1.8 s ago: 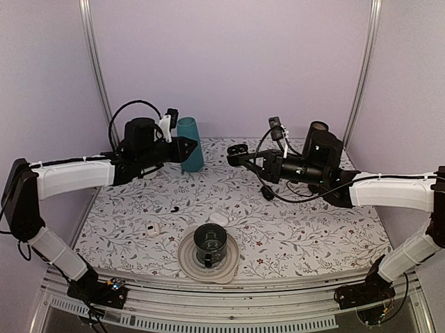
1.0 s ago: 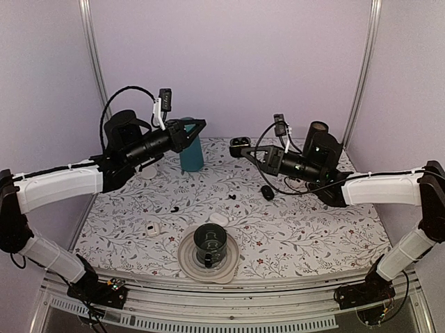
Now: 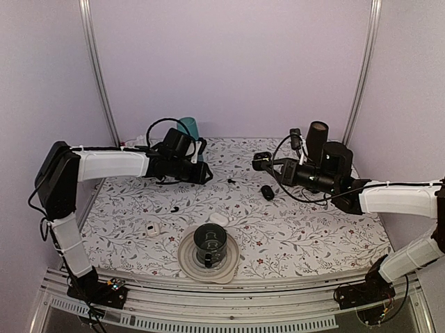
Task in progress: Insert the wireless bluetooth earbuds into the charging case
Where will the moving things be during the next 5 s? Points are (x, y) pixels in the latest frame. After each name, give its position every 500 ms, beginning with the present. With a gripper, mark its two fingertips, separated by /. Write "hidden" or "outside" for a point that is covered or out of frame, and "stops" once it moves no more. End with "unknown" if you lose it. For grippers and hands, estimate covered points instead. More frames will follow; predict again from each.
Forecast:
black charging case: (261, 161) (259, 167) (258, 171) stops
robot's left gripper: (204, 176)/(212, 177) (189, 191)/(196, 192) (177, 199)/(184, 200) (174, 201)/(182, 201) (173, 204)/(180, 205) (173, 204)/(183, 207) (174, 208)/(185, 210) (175, 212)/(186, 214) (172, 210)/(183, 212) (173, 208)/(183, 211) (176, 207)/(184, 210)
robot's right gripper: (263, 165)/(265, 165) (262, 170)/(264, 170) (260, 175)/(262, 175) stops

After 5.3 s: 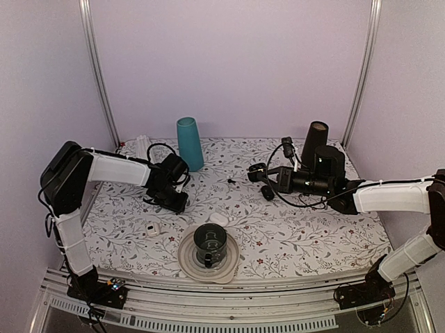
black charging case: (257, 172) (257, 172) (256, 171) (252, 168) (246, 160) (239, 148) (232, 136) (229, 133) stops
robot's left gripper: (175, 207)/(183, 210) (176, 208)/(181, 210) (179, 208)/(182, 209) (191, 178)/(194, 179) (205, 135)/(208, 134) (221, 115)/(224, 115) (230, 117)/(233, 118) (231, 116)/(234, 117) (233, 119)/(236, 120) stops
robot's right gripper: (259, 176)/(261, 176) (259, 176)/(261, 176) (259, 176)/(261, 176) (256, 177)/(258, 176) (243, 165)/(245, 165) (233, 152)/(234, 151) (231, 145)/(232, 144) (230, 136)/(232, 135) (230, 139)/(232, 137) stops

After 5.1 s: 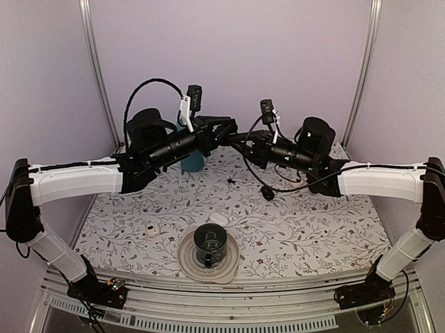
black charging case: (227, 135) (227, 135) (229, 134) (230, 133) (231, 133) (234, 130) (237, 127) (237, 127) (237, 128) (237, 129) (242, 130)
robot's left gripper: (232, 121)/(234, 123) (234, 121)/(237, 123) (234, 121)/(237, 122) (232, 121)/(236, 123) (232, 121)/(235, 122) (233, 121)/(236, 122) (236, 121)/(239, 123) (238, 121)/(242, 123) (236, 122)/(245, 126) (229, 118)/(239, 121) (217, 109)/(228, 111)
robot's right gripper: (230, 140)/(232, 138) (230, 141)/(232, 139) (232, 139)/(234, 137) (233, 138)/(235, 136) (233, 137)/(235, 135) (236, 136)/(238, 133) (239, 134)/(241, 130) (239, 133)/(242, 129) (237, 136)/(240, 133) (238, 134)/(240, 131) (242, 137)/(245, 134)

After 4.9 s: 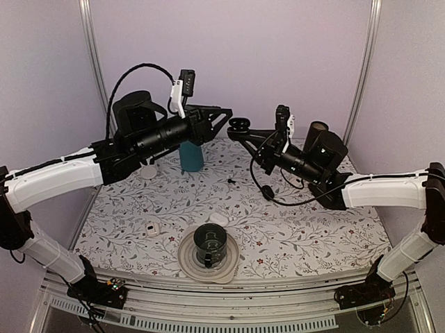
black charging case: (238, 129) (267, 137) (276, 143) (281, 147) (281, 149) (279, 152) (276, 154) (273, 155) stops
black earbud: (231, 181) (231, 181) (231, 181) (231, 181) (231, 181) (231, 181) hidden hidden (216, 191) hidden hidden
robot's left gripper: (220, 110)/(230, 112) (215, 130)/(226, 131) (224, 161)/(233, 162) (230, 164)/(238, 165) (228, 173)/(235, 174) (224, 178)/(231, 179) (218, 184)/(223, 185) (209, 187)/(215, 189) (210, 183)/(217, 184) (216, 183)/(220, 184) (217, 189)/(221, 190)
robot's right gripper: (240, 137)/(243, 133) (267, 142)/(270, 140) (279, 151)/(282, 149) (282, 155)/(284, 153) (283, 156)/(285, 154) (280, 159)/(283, 157) (278, 161)/(280, 159) (273, 163)/(276, 161) stops

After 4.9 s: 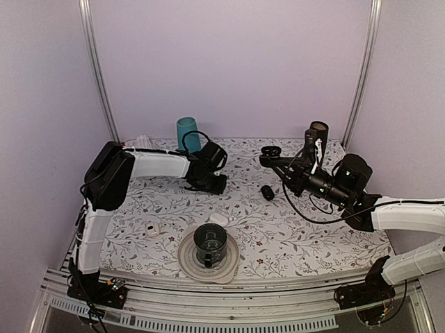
robot's left gripper: (217, 189)/(221, 190) (210, 186)/(215, 187) (188, 183)/(195, 183) (186, 182)/(194, 183) (191, 183)/(199, 184) (202, 180)/(210, 180) (201, 179)/(209, 179) (197, 182)/(206, 183) (190, 185)/(199, 187) (184, 191)/(194, 192) (183, 190)/(192, 192)

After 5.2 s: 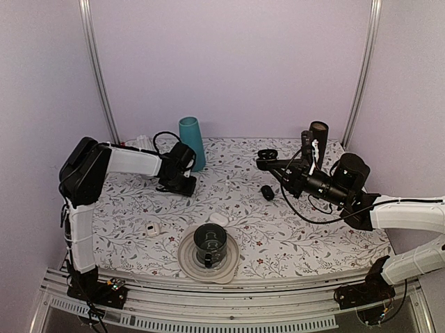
black charging case: (267, 160) (267, 160) (267, 160) (267, 160) (267, 160) (266, 161) (265, 162) (264, 163) (264, 166) (263, 168) (262, 170)
robot's left gripper: (184, 190)/(192, 192) (190, 186)/(198, 190) (194, 187)/(201, 190) (193, 189)/(200, 192) (191, 189)/(199, 192) (189, 190)/(196, 192) (185, 187)/(193, 189) (182, 188)/(188, 189) (181, 192)/(188, 192) (183, 190)/(188, 190) (184, 189)/(189, 190)
robot's right gripper: (269, 165)/(271, 163) (269, 165)/(271, 163) (269, 165)/(271, 163) (269, 165)/(271, 163) (269, 165)/(271, 163) (269, 166)/(271, 164) (268, 167)/(270, 165) (267, 169)/(269, 167) (267, 171)/(268, 168) (267, 172)/(269, 170) (266, 176)/(268, 174)

